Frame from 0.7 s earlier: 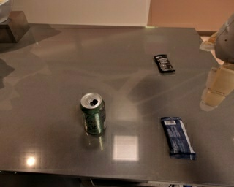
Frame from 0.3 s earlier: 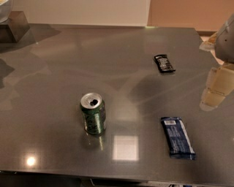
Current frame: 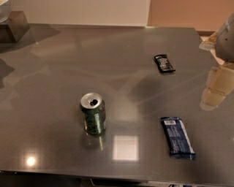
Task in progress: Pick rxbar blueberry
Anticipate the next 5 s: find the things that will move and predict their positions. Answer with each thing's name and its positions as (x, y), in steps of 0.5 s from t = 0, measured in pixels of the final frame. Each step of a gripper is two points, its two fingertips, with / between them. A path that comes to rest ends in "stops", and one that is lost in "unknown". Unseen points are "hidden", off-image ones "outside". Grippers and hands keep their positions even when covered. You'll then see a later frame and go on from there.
blue rxbar snack bar: (178, 138) (178, 138) (178, 138) (178, 138) (178, 138) (178, 138) (178, 138) (177, 138) (174, 136) (182, 135) (184, 126)
robot gripper: (200, 47)/(205, 109) (188, 56)/(210, 120) (175, 70)/(212, 130) (162, 86)/(213, 139) (150, 102)/(213, 148) (147, 116)/(214, 151) (148, 126)/(210, 151) (152, 133)/(202, 149) (161, 137)/(187, 145) (168, 135)/(194, 144) (170, 126)/(196, 137)

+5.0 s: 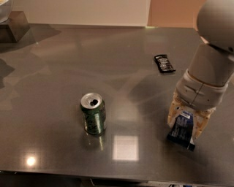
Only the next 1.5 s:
blue rxbar snack bar: (184, 126) (180, 115) (176, 104) (173, 96)
robot gripper: (170, 126)/(196, 137) (165, 113)/(190, 127) (161, 100)/(185, 118) (158, 91)/(182, 111)

